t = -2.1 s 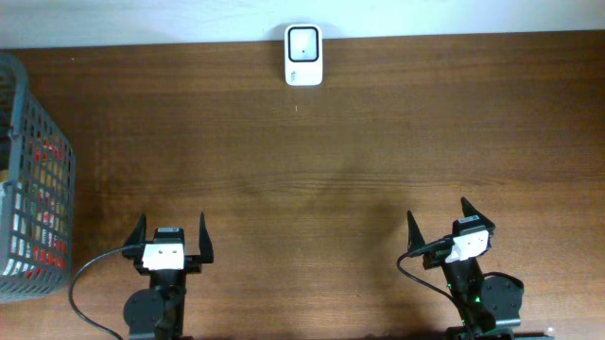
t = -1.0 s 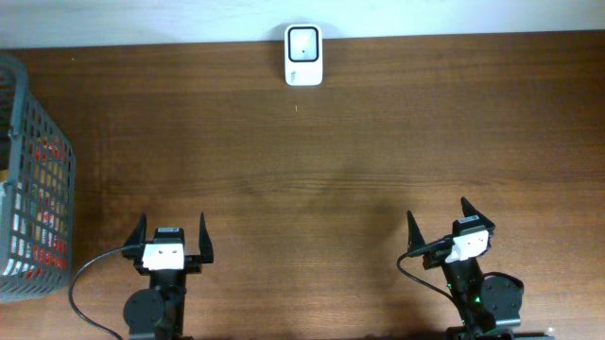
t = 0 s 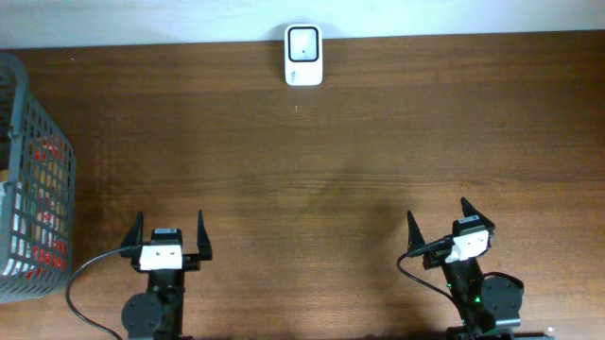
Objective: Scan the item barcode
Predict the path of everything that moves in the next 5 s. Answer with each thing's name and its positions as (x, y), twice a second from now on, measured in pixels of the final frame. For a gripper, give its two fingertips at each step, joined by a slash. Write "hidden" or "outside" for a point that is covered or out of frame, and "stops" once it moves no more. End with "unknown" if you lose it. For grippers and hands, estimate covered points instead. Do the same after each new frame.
white tube with gold cap: hidden hidden hidden hidden hidden hidden hidden hidden hidden (176, 122) (330, 175)
robot's left gripper: (144, 211)/(198, 211) (139, 208)/(195, 208) (145, 146)/(202, 156) (89, 98)/(147, 91) outside outside outside/(25, 194) (4, 210)/(8, 209) outside (191, 102)/(194, 101) (330, 165)/(333, 165)

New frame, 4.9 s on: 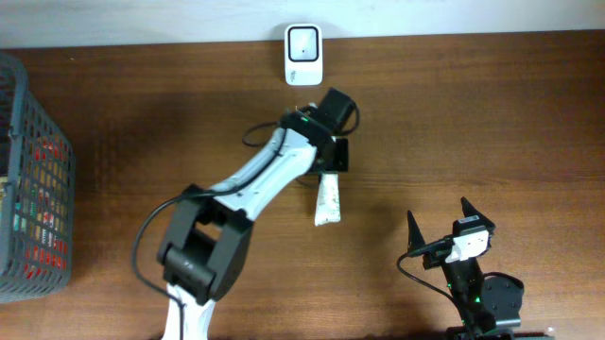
white tube with gold cap: (326, 174) (348, 178) (359, 180) (364, 181) stops
orange spaghetti packet: (45, 208) (45, 208) hidden (45, 208) (45, 208) (51, 206) (52, 206) (53, 139) (254, 132) (338, 179) (335, 184)
small teal tissue pack: (26, 212) (26, 212) hidden (26, 212) (26, 212) (26, 212) (22, 207) (33, 200) (40, 197) stops
robot's left gripper: (327, 161)/(329, 161) (337, 168)/(357, 166) (258, 84)/(305, 82) outside outside/(16, 186) (14, 198)/(57, 184) (51, 177)/(57, 176) outside (257, 110)/(264, 110) (332, 163)/(343, 161) (269, 98)/(312, 97)

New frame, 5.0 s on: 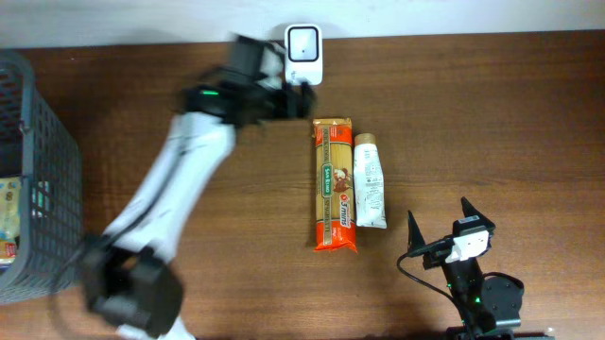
small teal tissue pack: (40, 197) (40, 197) (40, 197) hidden hidden (274, 146) (296, 184) (302, 194) stops
robot's left gripper: (269, 98)/(312, 97) outside outside/(30, 177) (37, 198)/(43, 196) outside (239, 125)/(243, 126) (290, 186)/(330, 189) (84, 93)/(145, 75) outside outside outside

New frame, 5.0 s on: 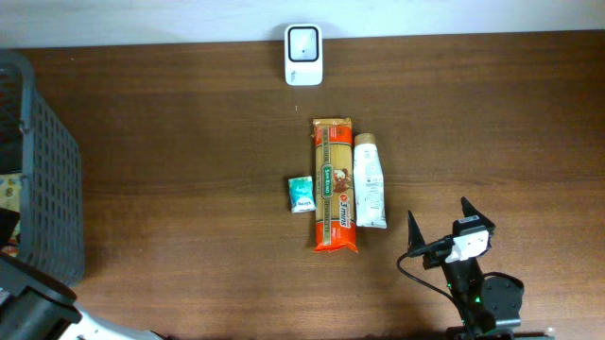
pale yellow snack bag: (7, 215) (7, 219) hidden (185, 132) (244, 178) stops
robot's left gripper: outside outside outside (179, 160)/(179, 160) (222, 179)/(222, 179) (191, 158)/(229, 157) (94, 175)/(145, 157) (51, 182)/(105, 170) (26, 198)/(81, 181) (69, 159)/(122, 152) (84, 151)/(134, 145)

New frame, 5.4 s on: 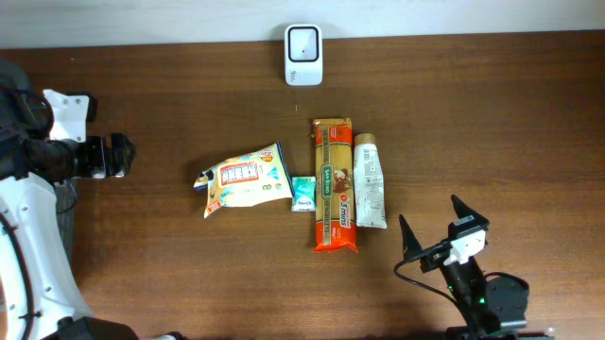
white tube with gold cap: (369, 182) (369, 182) (369, 182) (375, 183) (390, 186) (405, 188) (392, 179) (361, 157) (335, 131) (331, 93) (327, 55)
robot's right gripper: (402, 215)/(450, 196) (393, 172)/(435, 159) (375, 195)/(390, 196) (371, 188)/(371, 188) (378, 197)/(392, 192) (402, 172)/(438, 176) (399, 204)/(406, 208) (396, 164)/(396, 164) (342, 146)/(342, 146) (335, 37)/(336, 37) (335, 42)/(335, 42)

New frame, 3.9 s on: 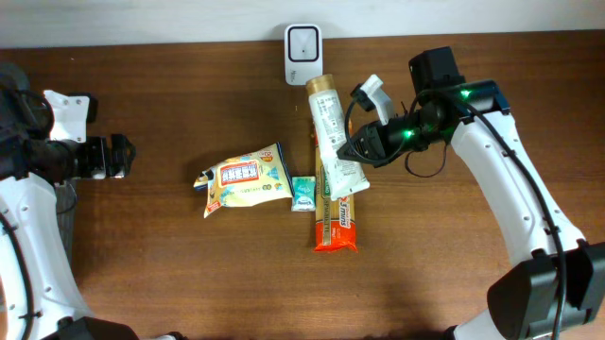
white tube with gold cap: (336, 139) (332, 101) (328, 63) (326, 34) (357, 59) (461, 134) (463, 163) stops
orange spaghetti packet: (335, 184) (335, 184) (335, 184) (335, 184) (335, 184) (335, 184) (335, 184) (334, 184) (346, 185) (372, 187) (355, 195)
robot's right gripper: (340, 153)/(340, 153) (340, 34)/(341, 33) (335, 43)/(335, 43) (336, 43)/(337, 43) (348, 64)/(348, 64) (451, 160)/(451, 160) (443, 162)/(474, 168) (339, 181)/(363, 183) (350, 188)/(351, 188) (367, 187)/(371, 185) (337, 169)/(367, 162)

